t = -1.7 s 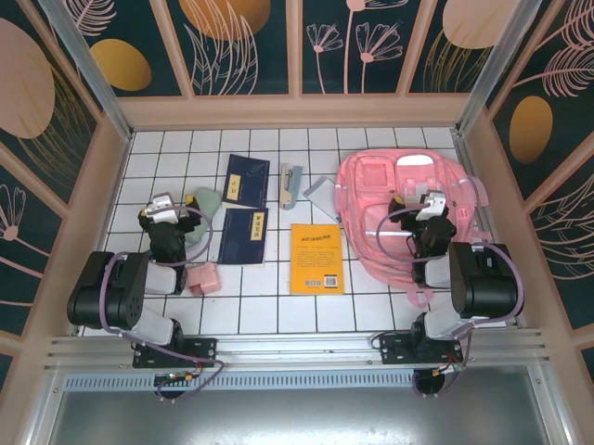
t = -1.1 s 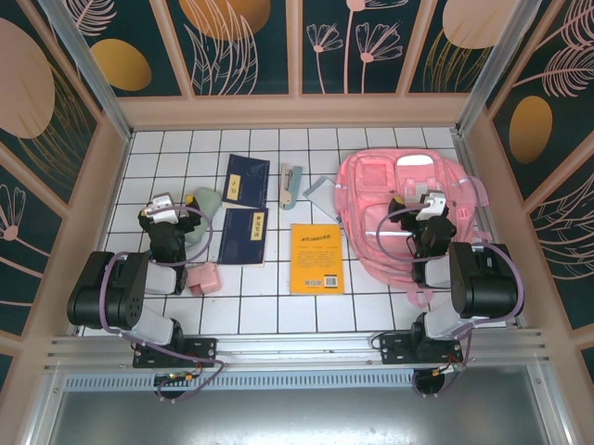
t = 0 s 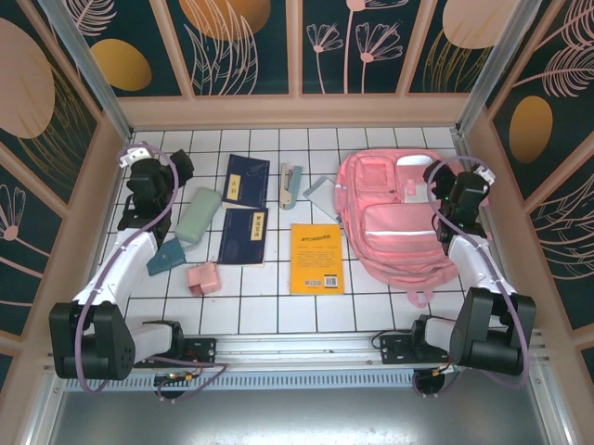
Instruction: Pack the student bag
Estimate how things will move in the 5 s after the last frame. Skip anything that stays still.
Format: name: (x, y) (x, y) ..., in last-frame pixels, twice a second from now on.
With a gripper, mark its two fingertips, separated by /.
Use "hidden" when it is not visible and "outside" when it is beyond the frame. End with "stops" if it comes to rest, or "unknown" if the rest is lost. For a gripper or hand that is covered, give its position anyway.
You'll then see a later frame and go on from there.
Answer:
pink backpack: (406, 216) (396, 213) (370, 200) (343, 184) (349, 185) (349, 185) (348, 184) (345, 181) (342, 177) stops
yellow book: (316, 259) (312, 258) (296, 259) (277, 261) stops
navy notebook with short yellow label: (246, 182) (246, 182) (243, 182) (239, 182) (238, 182) (238, 181) (238, 181) (235, 180) (231, 179) stops
navy notebook with long yellow label: (243, 236) (243, 236) (231, 238) (215, 239) stops
blue and beige stapler: (291, 186) (291, 186) (282, 184) (271, 182) (270, 181) (269, 180) (268, 180) (266, 179) (263, 178) stops
grey-blue calculator: (326, 198) (325, 198) hidden hidden (299, 170) hidden hidden hidden hidden (316, 155) (316, 155)
mint green pencil case: (198, 215) (198, 215) (194, 214) (188, 212) stops
robot's left gripper: (146, 173)/(176, 155) (162, 172)/(189, 155) (173, 171)/(200, 155) (230, 194)/(252, 183) (271, 209)/(291, 200) (294, 213)/(299, 210) (281, 188)/(285, 187) (272, 163)/(285, 159) (285, 175)/(303, 171) (328, 222)/(341, 224) (339, 237)/(348, 239)
robot's right gripper: (439, 166)/(461, 189) (404, 202)/(426, 223) (337, 190)/(360, 205) (319, 179)/(344, 191) (371, 173)/(397, 185) (387, 181)/(406, 191) (365, 207)/(383, 216) (345, 203)/(363, 212) (351, 198)/(370, 207) (371, 220)/(381, 236) (369, 214)/(376, 228)

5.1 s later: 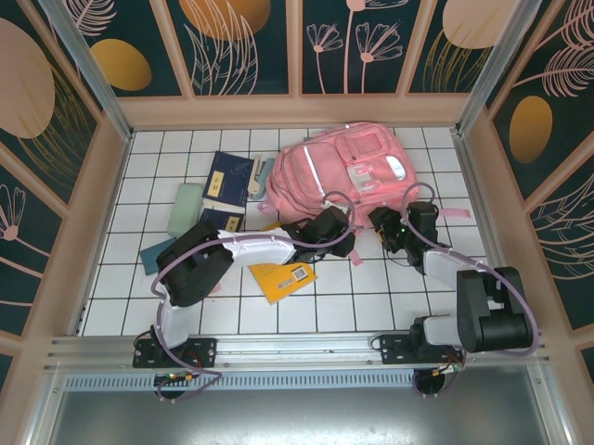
pink backpack: (341, 175) (341, 175) (341, 175) (341, 175) (344, 175) (349, 175) (354, 176) (351, 176) stops
robot's left gripper: (341, 238)/(350, 240) (351, 231)/(359, 233) (357, 229)/(363, 231) (358, 229)/(359, 229) (343, 228)/(343, 228) (292, 229)/(292, 229) (322, 217)/(332, 218) (351, 226)/(364, 227) (347, 228)/(365, 229) (342, 229)/(354, 229) (340, 231)/(342, 231)
robot's right gripper: (370, 215)/(377, 229) (372, 216)/(373, 219) (372, 216)/(373, 218) (374, 215)/(374, 216) (375, 216)/(376, 216) (387, 214)/(388, 215) (389, 214)/(389, 214) (384, 215)/(384, 216) stops

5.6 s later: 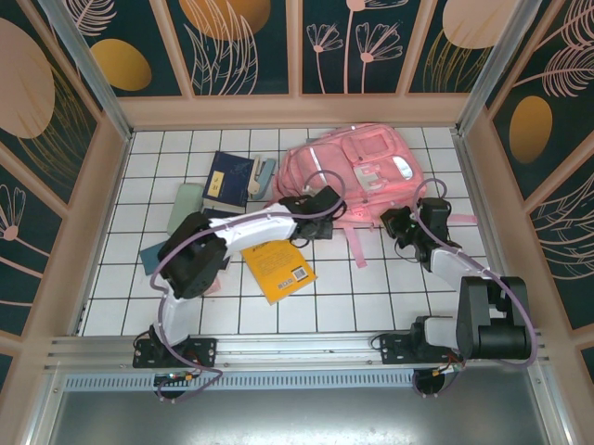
pink backpack: (349, 176) (358, 177) (366, 179) (375, 180) (375, 180) (376, 179) (366, 176) (362, 175) (368, 177) (369, 176) (380, 179)
grey-blue calculator: (318, 156) (319, 156) (319, 157) (319, 158) (319, 158) (319, 158) (309, 162) (299, 169) (297, 173) stops
robot's left gripper: (316, 227)/(317, 227) (303, 220)/(303, 220) (352, 232)/(353, 232) (350, 238)/(350, 238) (340, 236)/(341, 236) (307, 212)/(308, 212) (298, 212)/(299, 212) (350, 231)/(350, 232) (371, 233)/(371, 234) (366, 236)/(367, 236) (322, 209)/(322, 209)
robot's right gripper: (383, 215)/(383, 216) (390, 206)/(394, 214) (401, 203)/(411, 221) (372, 217)/(377, 232) (373, 223)/(373, 223) (384, 221)/(384, 221) (388, 209)/(388, 209) (416, 178)/(427, 192) (384, 221)/(397, 241) (388, 228)/(388, 229) (406, 231)/(406, 232)

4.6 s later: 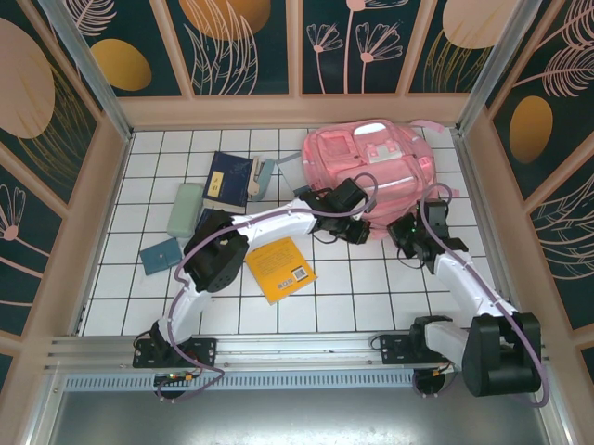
pink backpack: (369, 176) (382, 180) stops
yellow book: (277, 261) (277, 261) (277, 261) (277, 261) (277, 261) (277, 261) (279, 260) (282, 258) (281, 253) (289, 244) (330, 209)
robot's left gripper: (362, 236)/(363, 236) (317, 197)/(317, 197) (320, 194)/(320, 194) (290, 179)/(306, 179) (255, 206)/(273, 203) (242, 251)/(256, 243) (249, 266)/(258, 261) (255, 262)/(262, 258) (257, 258)/(265, 254) (257, 256)/(266, 252) (289, 205)/(301, 204)
robot's right gripper: (392, 229)/(392, 229) (407, 230)/(408, 231) (411, 229)/(411, 230) (411, 223)/(423, 238) (362, 210)/(380, 220) (309, 224)/(328, 227) (295, 242)/(312, 242) (289, 244)/(301, 245) (284, 232)/(294, 234) (293, 242)/(295, 242) (344, 200)/(347, 201)

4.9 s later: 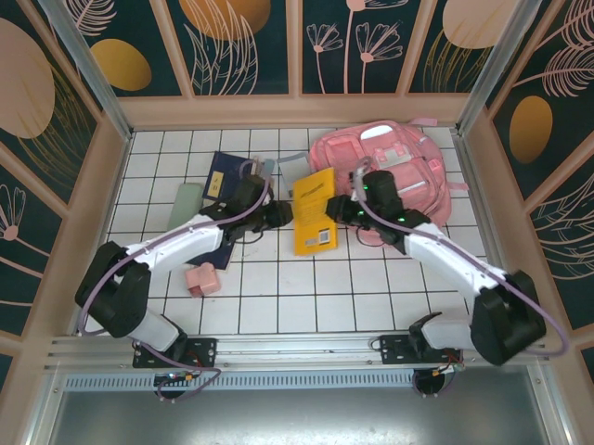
pink backpack: (381, 178) (381, 180) (381, 181) (381, 181) (375, 178) (371, 174) (370, 172) (371, 172) (372, 172) (375, 172) (377, 173)
yellow book: (315, 211) (393, 199) (422, 206) (429, 209) (422, 208) (417, 197) (411, 190) (423, 197) (403, 175) (393, 164) hidden
robot's left gripper: (278, 216)/(289, 213) (331, 189)/(345, 193) (356, 191)/(368, 199) (382, 197)/(395, 211) (380, 203)/(380, 203) (372, 169)/(372, 169) (367, 154)/(368, 154) (365, 150)/(366, 150) (367, 150)/(367, 150) (369, 145)/(369, 145) (369, 144)/(369, 144)
robot's right gripper: (326, 207)/(328, 208) (402, 198)/(405, 200) (428, 206)/(431, 209) (438, 208)/(441, 211) (432, 207)/(434, 210) (432, 204)/(434, 207) (424, 196)/(426, 199) (432, 201)/(434, 204) (416, 177)/(417, 180) (399, 162)/(399, 164) (380, 143)/(380, 145)

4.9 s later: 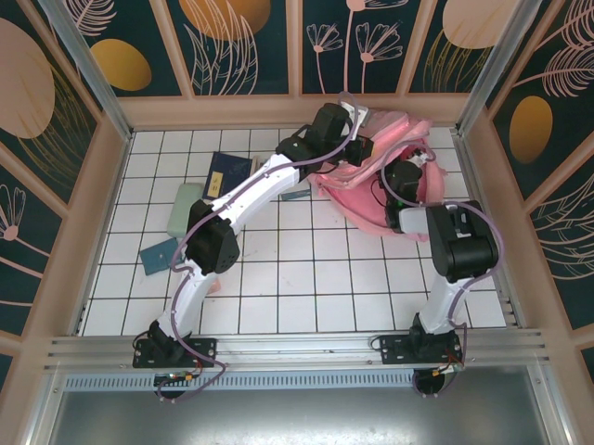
pink backpack: (377, 172) (376, 176) (375, 179) (370, 182) (361, 186) (360, 190) (359, 194) (358, 198) (358, 199) (358, 195) (358, 194)
grey-blue calculator: (294, 179) (294, 179) (294, 179) (292, 178) (290, 176) hidden hidden hidden (282, 165) stops
robot's left gripper: (369, 145)/(370, 145) (369, 144)/(369, 145) (368, 146)/(368, 146) (365, 158)/(365, 158) (349, 180)/(350, 180) (311, 188)/(331, 193) (283, 194)/(297, 190) (302, 176)/(314, 173) (305, 167)/(319, 164) (244, 171)/(258, 165) (212, 235)/(224, 228)
robot's right gripper: (382, 142)/(382, 145) (379, 153)/(380, 159) (385, 150)/(390, 174) (407, 179)/(420, 199) (406, 159)/(425, 176) (388, 174)/(408, 184) (374, 208)/(386, 213) (345, 237)/(357, 241) (328, 236)/(342, 240) (325, 207)/(342, 211) (297, 210)/(315, 213)

